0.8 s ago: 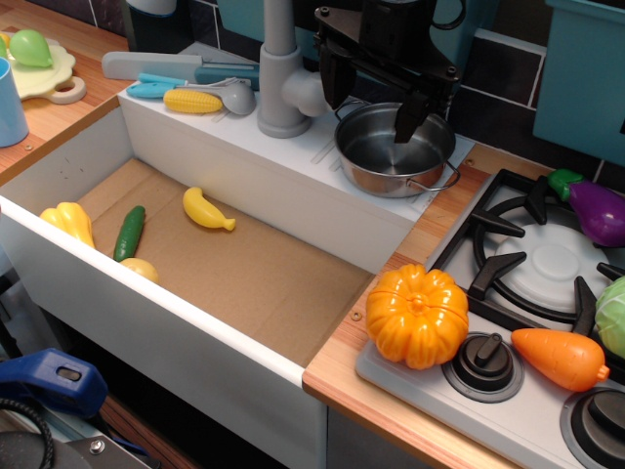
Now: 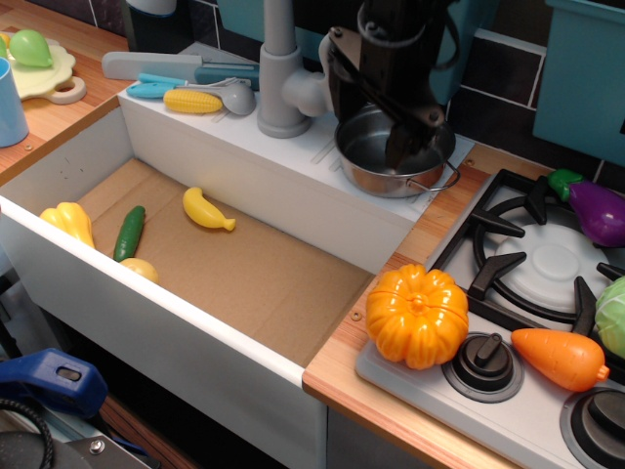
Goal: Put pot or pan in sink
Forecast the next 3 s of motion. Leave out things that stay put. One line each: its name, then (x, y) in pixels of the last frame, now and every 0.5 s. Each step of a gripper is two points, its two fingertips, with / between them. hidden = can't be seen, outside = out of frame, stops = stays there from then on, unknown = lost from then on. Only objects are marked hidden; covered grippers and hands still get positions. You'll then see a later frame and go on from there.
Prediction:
silver metal pot: (394, 149) (394, 149) (394, 149) (372, 160) (334, 178) (296, 197) (271, 224)
black robot gripper: (344, 120)/(393, 166) (359, 143)/(397, 189) (375, 167)/(402, 213) (370, 189)/(391, 228) (352, 211)/(369, 240) (335, 233)/(346, 251) (317, 254)/(327, 269)

